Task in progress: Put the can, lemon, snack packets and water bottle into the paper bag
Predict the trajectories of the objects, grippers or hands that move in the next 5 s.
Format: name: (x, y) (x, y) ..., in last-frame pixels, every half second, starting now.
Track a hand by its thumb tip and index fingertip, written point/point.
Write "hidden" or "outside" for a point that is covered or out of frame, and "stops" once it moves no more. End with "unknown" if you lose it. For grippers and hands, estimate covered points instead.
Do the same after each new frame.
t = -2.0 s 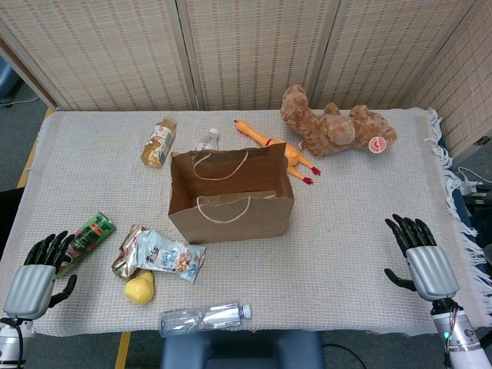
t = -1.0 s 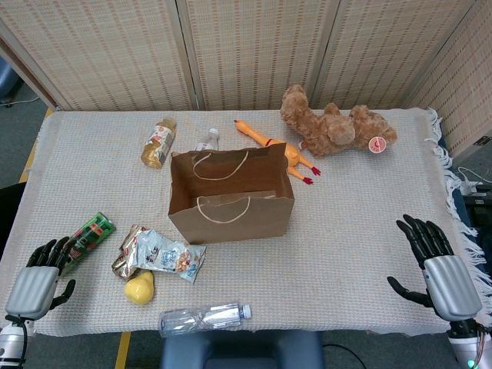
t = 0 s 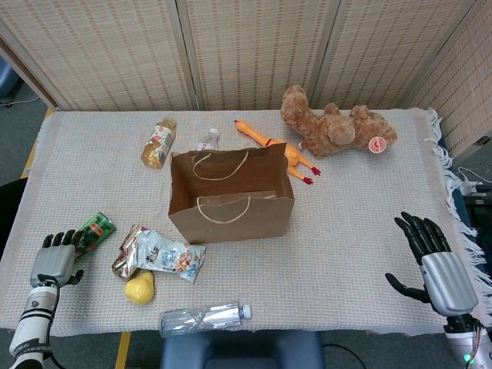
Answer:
green can: (83, 246) (83, 246) (83, 246) (77, 241) (69, 234) (67, 198) (106, 161) (192, 148) (228, 155) (250, 157) (262, 153)
left robot hand: (81, 271)/(81, 231) (82, 262)/(78, 224) (75, 261)/(71, 224) (68, 255)/(65, 228) (58, 252)/(53, 223) (60, 218)/(50, 191) (100, 185)/(87, 155) (180, 176)/(172, 139) (213, 182)/(208, 145) (233, 182)/(230, 145) (246, 177)/(244, 142)
right robot hand: (386, 274)/(395, 218) (384, 274)/(392, 219) (383, 275)/(391, 219) (383, 275)/(391, 220) (382, 276)/(390, 220) (380, 277)/(387, 221) (377, 276)/(383, 220) (377, 275)/(383, 219) (376, 276)/(380, 221) stops

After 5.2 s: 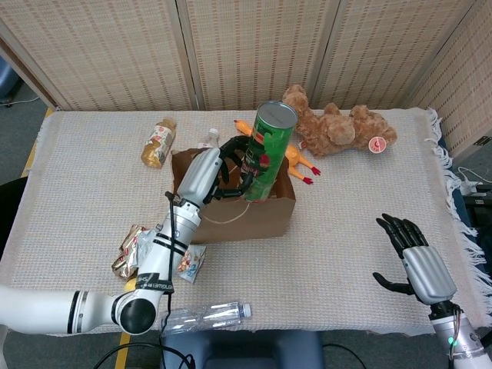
green can: (268, 151) (274, 146) (267, 143) (254, 165) (253, 194) stops
left robot hand: (251, 175)/(250, 140) (256, 169)/(256, 134) (248, 164)/(251, 131) (227, 164)/(227, 126) (179, 160)/(169, 115) (100, 169)/(85, 127) (87, 239)/(85, 198) (106, 285)/(119, 247) (117, 304)/(131, 264) (129, 310)/(142, 269) (130, 306)/(142, 266)
right robot hand: (374, 274)/(377, 219) (374, 273)/(376, 219) (373, 272)/(375, 219) (372, 273)/(374, 220) (371, 275)/(372, 222) (368, 278)/(367, 225) (365, 278)/(363, 226) stops

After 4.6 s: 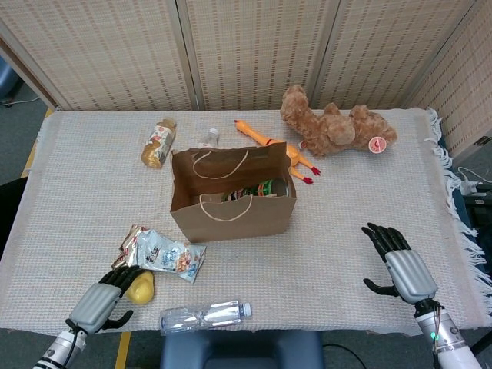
yellow lemon: (139, 288) (139, 288) (139, 288) (139, 288) (139, 289) (135, 287) (117, 268) (122, 205) (181, 185) (220, 189) (222, 200)
left robot hand: (131, 311)/(145, 270) (130, 305)/(141, 265) (136, 313)/(149, 272) (143, 317)/(156, 276) (150, 308)/(161, 276) (146, 297)/(152, 280) (128, 276)/(132, 262) (136, 214)/(139, 199) (195, 193)/(199, 178) (233, 198)/(238, 185) (234, 202)/(241, 163)

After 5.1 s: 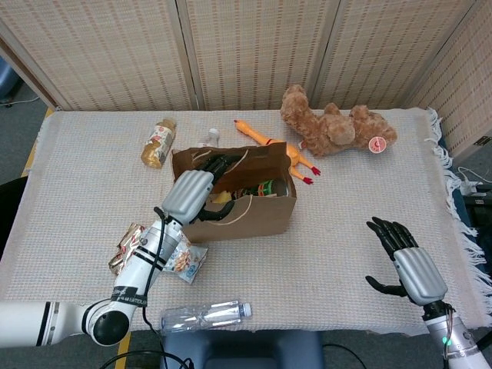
yellow lemon: (221, 202) (203, 201) stops
gold foil snack packet: (128, 251) (128, 251) (128, 251) (128, 251) (128, 251) (128, 251) (128, 251) (123, 258) (106, 231) (103, 185) (195, 186)
left robot hand: (232, 202)/(240, 158) (190, 178)/(191, 130) (132, 212)/(132, 166) (105, 256)/(107, 214) (122, 280)/(126, 240) (133, 279)/(137, 242) (135, 278)/(138, 243) (123, 264)/(126, 248) (100, 226)/(104, 215) (91, 178)/(98, 168) (184, 174)/(192, 165)
right robot hand: (366, 277)/(367, 223) (367, 278)/(367, 224) (365, 278)/(364, 225) (361, 280)/(359, 227) stops

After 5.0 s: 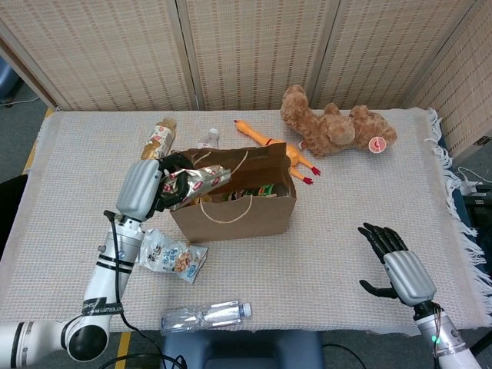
gold foil snack packet: (195, 186) (228, 189) hidden hidden hidden hidden hidden hidden hidden hidden hidden
left robot hand: (184, 174)/(192, 165) (221, 178)/(227, 169) (191, 177)/(190, 144) (138, 183)/(129, 138) (99, 238)/(95, 196) (99, 282)/(108, 243) (133, 292)/(153, 258) (155, 285)/(178, 254) (158, 277)/(181, 248) (161, 271)/(184, 243) (161, 267)/(177, 251)

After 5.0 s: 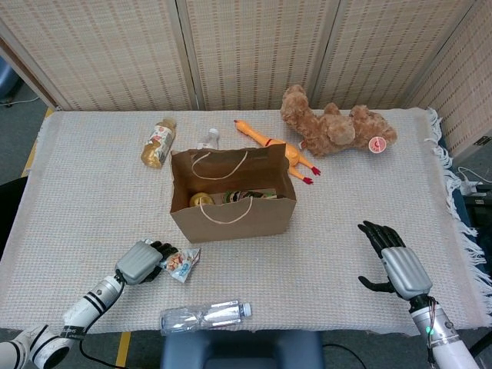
light blue snack packet: (168, 259) (129, 245) (76, 191) (118, 164) (194, 162) (238, 178) (250, 200) stops
left robot hand: (161, 267)/(177, 251) (126, 244)/(135, 231) (71, 196)/(66, 175) (113, 173)/(109, 145) (186, 171)/(188, 143) (226, 179)/(226, 158) (224, 188)/(231, 149) (175, 166)/(175, 126) (122, 183)/(121, 144) (85, 246)/(87, 205) (80, 316)/(88, 271)

